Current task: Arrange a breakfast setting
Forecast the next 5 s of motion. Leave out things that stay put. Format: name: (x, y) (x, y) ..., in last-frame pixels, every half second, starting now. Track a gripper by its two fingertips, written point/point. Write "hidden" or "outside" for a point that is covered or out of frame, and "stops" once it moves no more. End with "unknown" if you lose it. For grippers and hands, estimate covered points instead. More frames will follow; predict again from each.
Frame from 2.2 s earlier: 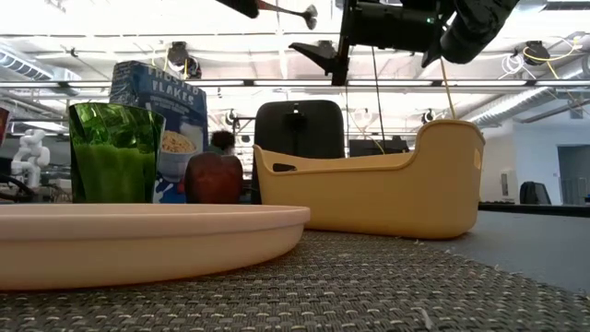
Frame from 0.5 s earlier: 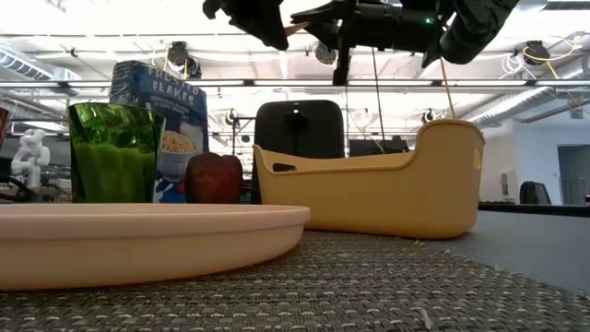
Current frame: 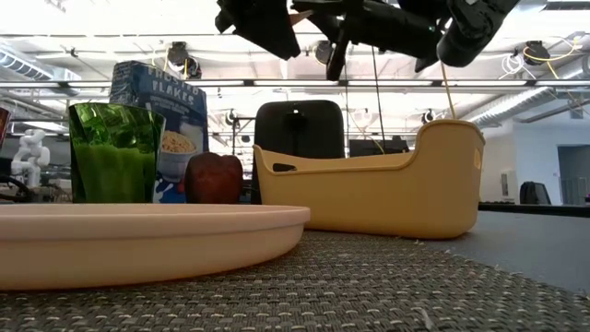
robot's left gripper: (289, 58)/(297, 55) (281, 39)/(286, 30) (283, 5)/outside outside outside outside outside outside outside outside outside
robot's right gripper: (295, 7)/(295, 7) outside outside outside outside outside outside outside outside outside outside

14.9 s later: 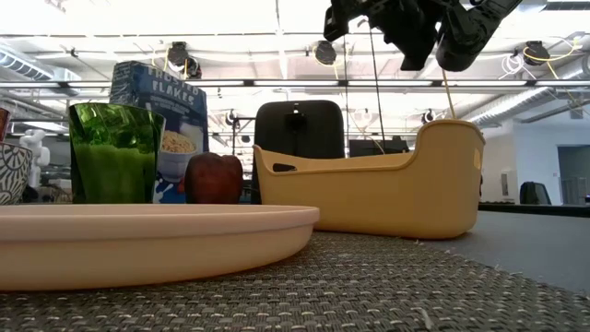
robot's left gripper: outside outside outside outside (138, 1)/outside (136, 25)/(133, 18) (146, 49)/(144, 43) (149, 61)/(146, 55) (149, 64)/(147, 60) stops
robot's right gripper: outside outside outside outside outside outside outside outside outside outside (437, 30)/(437, 30)

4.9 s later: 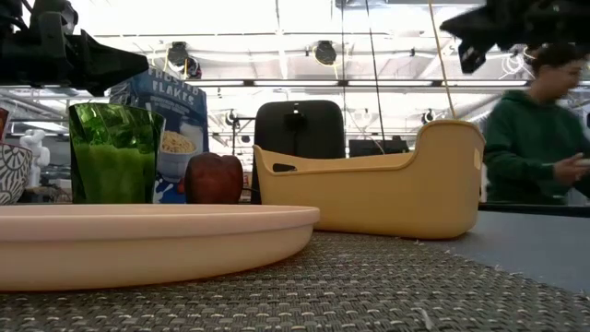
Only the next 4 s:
robot's right gripper: (438, 21)/(438, 21) (429, 70)/(429, 70) (433, 79)/(432, 79) (437, 83)/(436, 83) (450, 77)/(449, 77) (462, 77)/(461, 78) (466, 86)/(465, 87) stops

